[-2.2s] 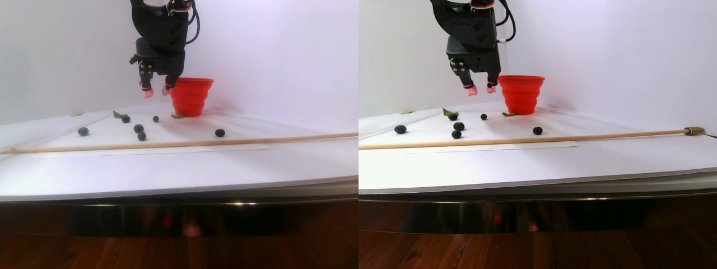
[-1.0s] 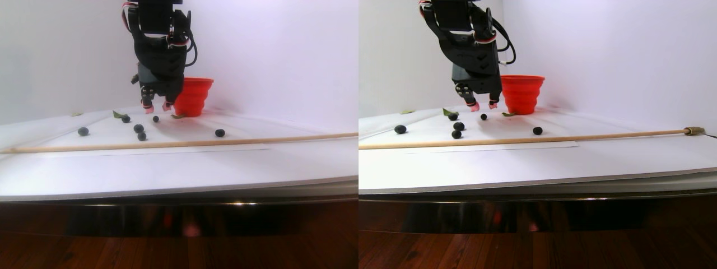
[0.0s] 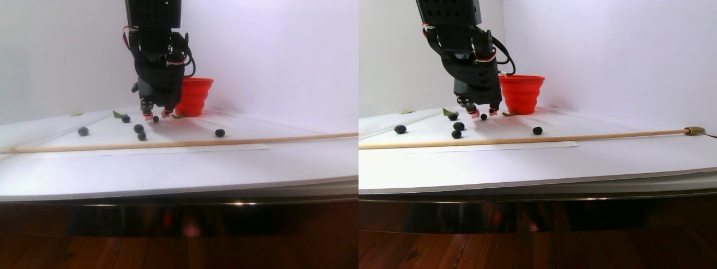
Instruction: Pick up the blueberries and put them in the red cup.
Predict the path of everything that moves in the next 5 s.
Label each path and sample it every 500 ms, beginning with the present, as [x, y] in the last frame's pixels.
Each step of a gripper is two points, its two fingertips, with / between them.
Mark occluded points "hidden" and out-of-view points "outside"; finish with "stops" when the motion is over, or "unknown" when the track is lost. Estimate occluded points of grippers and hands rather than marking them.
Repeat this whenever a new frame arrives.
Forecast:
blueberry: [156, 119] [156, 119] [156, 119] [156, 119] [156, 119] [155, 118] [153, 110] [156, 101] [161, 90] [166, 81] [171, 75]
black gripper with pink tips: [149, 119]/[166, 115] [147, 120]/[163, 117] [146, 121]/[162, 118] [148, 121]/[162, 118] [150, 121]/[162, 118] [149, 119]/[162, 117] [146, 112]/[160, 108] [149, 103]/[163, 100] [155, 92]/[168, 89] [160, 83]/[173, 80] [165, 77]/[178, 73]

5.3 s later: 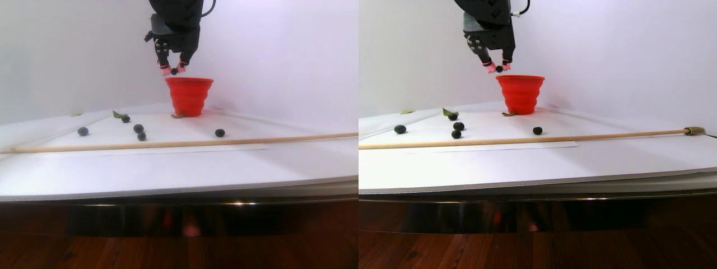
blueberry: [174, 71] [183, 67] [191, 63] [194, 66] hidden hidden hidden hidden hidden hidden hidden
black gripper with pink tips: [168, 73]/[180, 69] [177, 69]/[190, 66] [184, 65]/[198, 62] [187, 67]/[201, 65] [186, 68]/[202, 66] [189, 65]/[206, 63] [193, 65]/[211, 62] [197, 70]/[216, 66] [201, 73]/[221, 69] [204, 77]/[225, 73] [207, 80]/[230, 75]

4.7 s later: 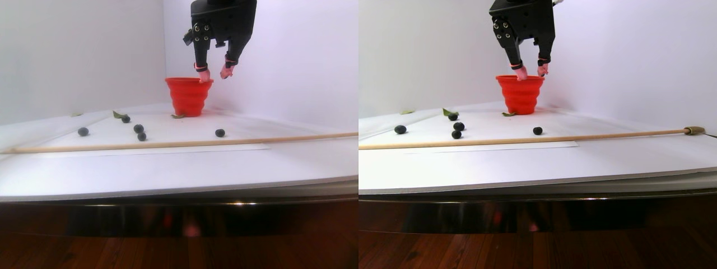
black gripper with pink tips: [205, 78]/[226, 75] [208, 85]/[231, 81] [210, 99]/[235, 95] [211, 112]/[237, 109] [212, 120]/[237, 117] [211, 127]/[237, 124] [212, 131]/[237, 128] [209, 130]/[234, 127] [206, 129]/[232, 127] stops

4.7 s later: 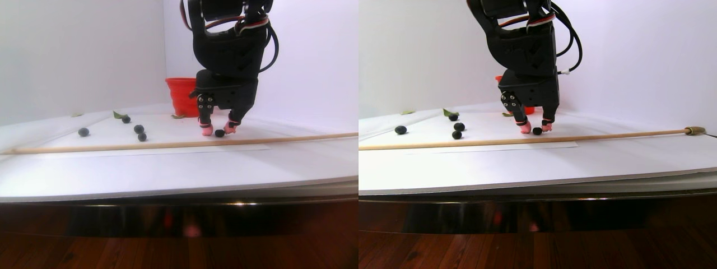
blueberry: [220, 133] [220, 133] [220, 131] [220, 122] [218, 109] [212, 100] [212, 92] [209, 89] [205, 81] [201, 71] [198, 68]
black gripper with pink tips: [207, 133]/[230, 131] [210, 133]/[229, 131] [211, 131]/[229, 129] [211, 123]/[229, 120] [208, 110]/[226, 106] [203, 100]/[221, 96] [203, 93]/[220, 90] [200, 89]/[217, 86] [197, 81]/[213, 78] [193, 73]/[209, 69] [190, 70]/[205, 66]

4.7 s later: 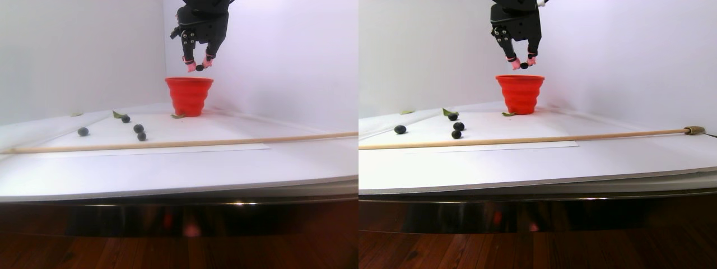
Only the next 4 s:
black gripper with pink tips: [192, 69]/[207, 65] [189, 70]/[204, 66] [186, 71]/[201, 67] [183, 71]/[198, 68] [179, 71]/[195, 68] [174, 64]/[190, 61] [168, 61]/[185, 59] [161, 61]/[180, 58] [156, 68]/[175, 66]

